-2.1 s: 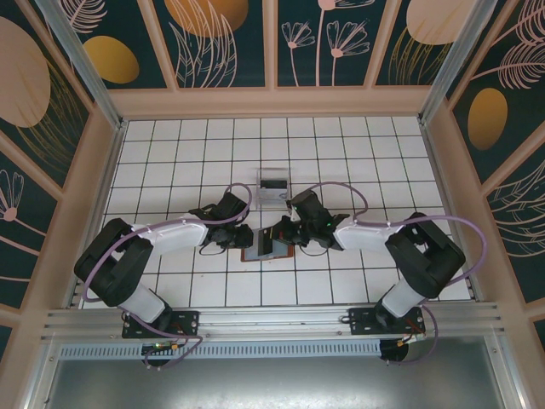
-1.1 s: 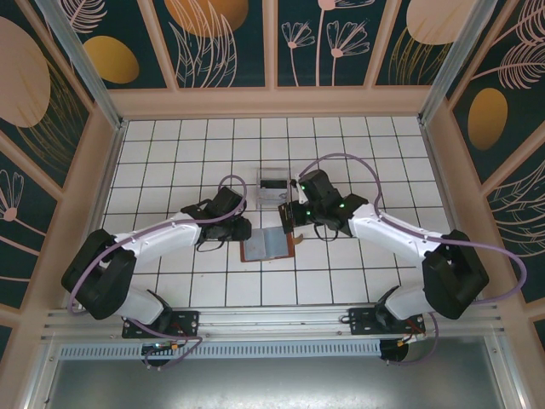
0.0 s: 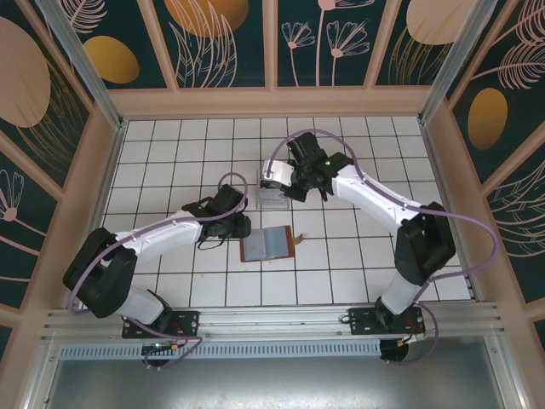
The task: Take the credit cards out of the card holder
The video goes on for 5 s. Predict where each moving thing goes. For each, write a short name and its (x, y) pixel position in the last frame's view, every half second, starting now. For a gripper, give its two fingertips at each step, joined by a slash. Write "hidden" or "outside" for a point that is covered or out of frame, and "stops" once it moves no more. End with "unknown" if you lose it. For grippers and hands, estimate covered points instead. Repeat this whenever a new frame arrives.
black credit card: (281, 187) (273, 179) stops
robot's left gripper: (240, 220)/(249, 220) (230, 222)/(239, 221) (229, 221)/(238, 220) (229, 221)/(238, 220) (229, 219)/(238, 218) (230, 218)/(239, 217) (234, 221)/(243, 220) (239, 223)/(248, 222) (242, 224)/(250, 223) (240, 220)/(248, 219) (227, 218)/(236, 216)
robot's right gripper: (281, 185)/(281, 185) (271, 178)/(271, 177) (270, 177)/(270, 177) (270, 184)/(270, 184) (271, 187)/(271, 182) (270, 177)/(271, 172) (271, 163)/(272, 158) (271, 169)/(273, 167) (267, 194)/(267, 193) (263, 208)/(264, 208) (251, 231)/(255, 232)

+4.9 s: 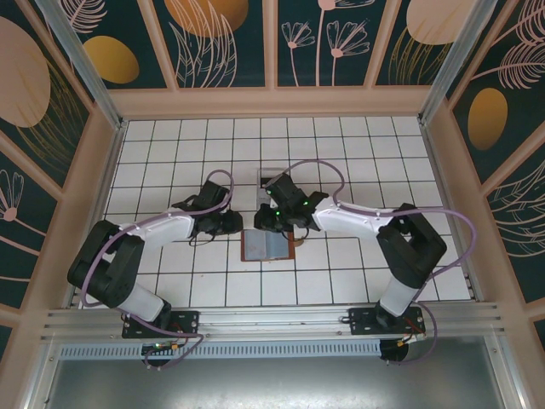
robot's left gripper: (231, 218)/(241, 216) (219, 217)/(229, 215) (219, 217)/(228, 216) (219, 217)/(228, 216) (219, 219)/(229, 217) (221, 218)/(231, 216) (234, 217)/(243, 216) (247, 223)/(256, 223) (257, 235)/(264, 235) stops
robot's right gripper: (254, 225)/(258, 226) (239, 240)/(243, 240) (241, 244)/(247, 244) (246, 243)/(253, 243) (254, 243)/(264, 242) (266, 243)/(278, 241) (281, 248)/(294, 246) (284, 242)/(295, 241) (279, 237)/(285, 237) (266, 235)/(270, 236) (267, 242)/(273, 243)

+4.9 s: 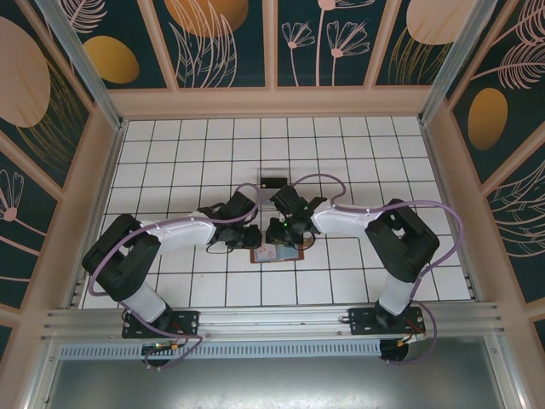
robot's right gripper: (267, 242)/(273, 243) (267, 242)/(271, 243) (266, 242)/(271, 243) (269, 242)/(274, 243) (270, 242)/(276, 242) (271, 241)/(276, 241) (273, 242)/(278, 243) (273, 242)/(277, 243) (273, 244)/(275, 245) (275, 244)/(275, 245) (280, 244)/(280, 244)

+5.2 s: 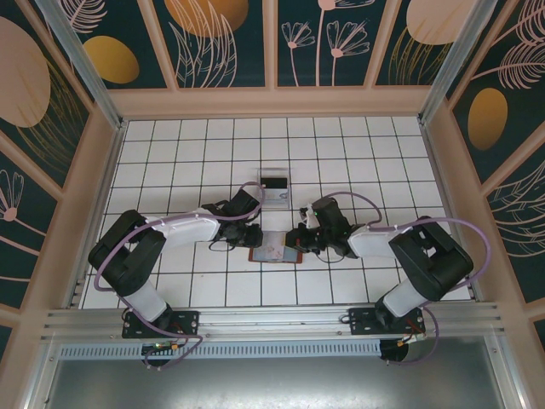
pale pink credit card: (276, 245) (283, 243) (290, 240) (293, 219) (297, 208) (293, 192) (280, 177) (273, 170) stops
robot's left gripper: (256, 234)/(261, 234) (256, 234)/(261, 234) (253, 234)/(259, 234) (245, 231)/(254, 232) (242, 229)/(251, 229) (236, 237)/(246, 237) (235, 238)/(244, 238) stops
robot's right gripper: (283, 243)/(283, 243) (288, 242)/(288, 242) (294, 238)/(294, 238) (296, 217)/(296, 216) (296, 206)/(296, 206) (294, 197)/(294, 196) (282, 179)/(282, 179) (274, 168)/(274, 167) (272, 171)/(272, 170) (272, 176)/(272, 175) (272, 174)/(272, 171)

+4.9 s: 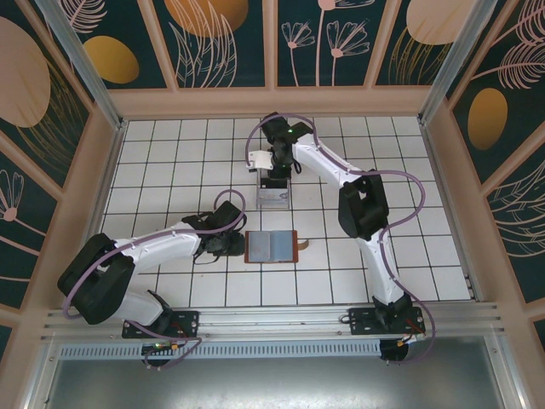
robot's left gripper: (232, 239)/(243, 239) (231, 239)/(242, 239) (231, 239)/(241, 239) (230, 239)/(241, 239) (232, 238)/(242, 237) (238, 228)/(248, 228) (229, 212)/(239, 211) (213, 204)/(223, 202) (209, 200)/(219, 198) stops
robot's right gripper: (272, 175)/(272, 172) (271, 166)/(271, 162) (272, 164)/(272, 160) (272, 166)/(272, 162) (268, 150)/(270, 146) (273, 162)/(276, 160) (272, 190)/(274, 190) (254, 228)/(258, 228) (243, 244)/(251, 244) stops

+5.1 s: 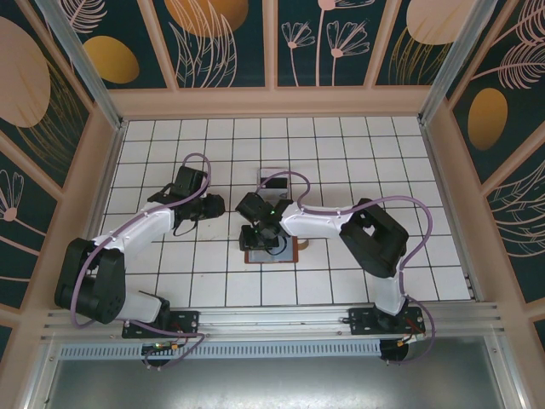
robot's left gripper: (210, 200)/(221, 198) (212, 199)/(223, 197) (214, 198)/(224, 195) (215, 196)/(226, 194) (221, 199)/(231, 197) (236, 206)/(247, 205) (238, 206)/(248, 206) (241, 212)/(251, 211) (251, 232)/(259, 231) (250, 235)/(257, 235) (251, 236)/(257, 236)
robot's right gripper: (243, 248)/(253, 247) (254, 249)/(264, 248) (263, 246)/(273, 244) (272, 245)/(284, 242) (283, 244)/(295, 241) (292, 248)/(305, 247) (294, 249)/(304, 249) (292, 249)/(299, 250) (286, 243)/(296, 244) (278, 236)/(286, 237) (264, 238)/(269, 239)

